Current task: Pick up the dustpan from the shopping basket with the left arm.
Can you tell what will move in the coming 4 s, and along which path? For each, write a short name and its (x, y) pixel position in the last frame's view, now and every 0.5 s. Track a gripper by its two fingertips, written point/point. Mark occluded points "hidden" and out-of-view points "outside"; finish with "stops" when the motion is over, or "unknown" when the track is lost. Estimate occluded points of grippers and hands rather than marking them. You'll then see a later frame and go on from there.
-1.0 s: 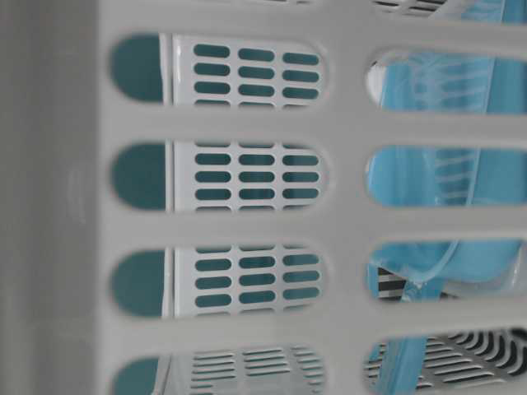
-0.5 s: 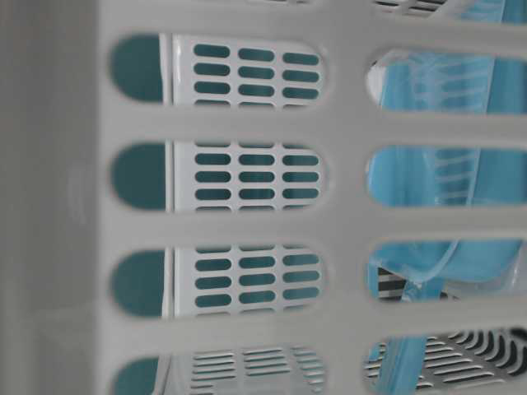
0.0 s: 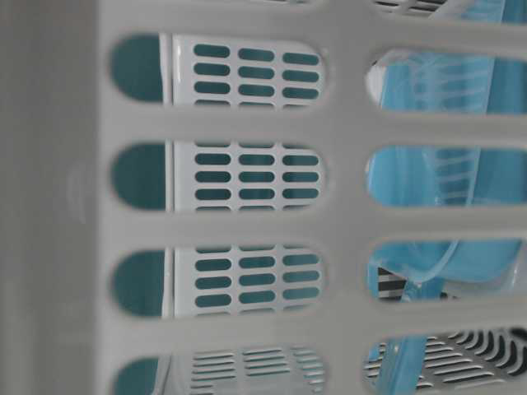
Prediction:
blue plastic dustpan: (453, 174) (451, 174) (334, 168) (217, 161) (75, 150) hidden hidden hidden hidden
black robot gripper: outside (254, 295)/(294, 319) (218, 293)/(247, 317) (183, 291)/(199, 315) (105, 284)/(111, 307) outside outside outside outside

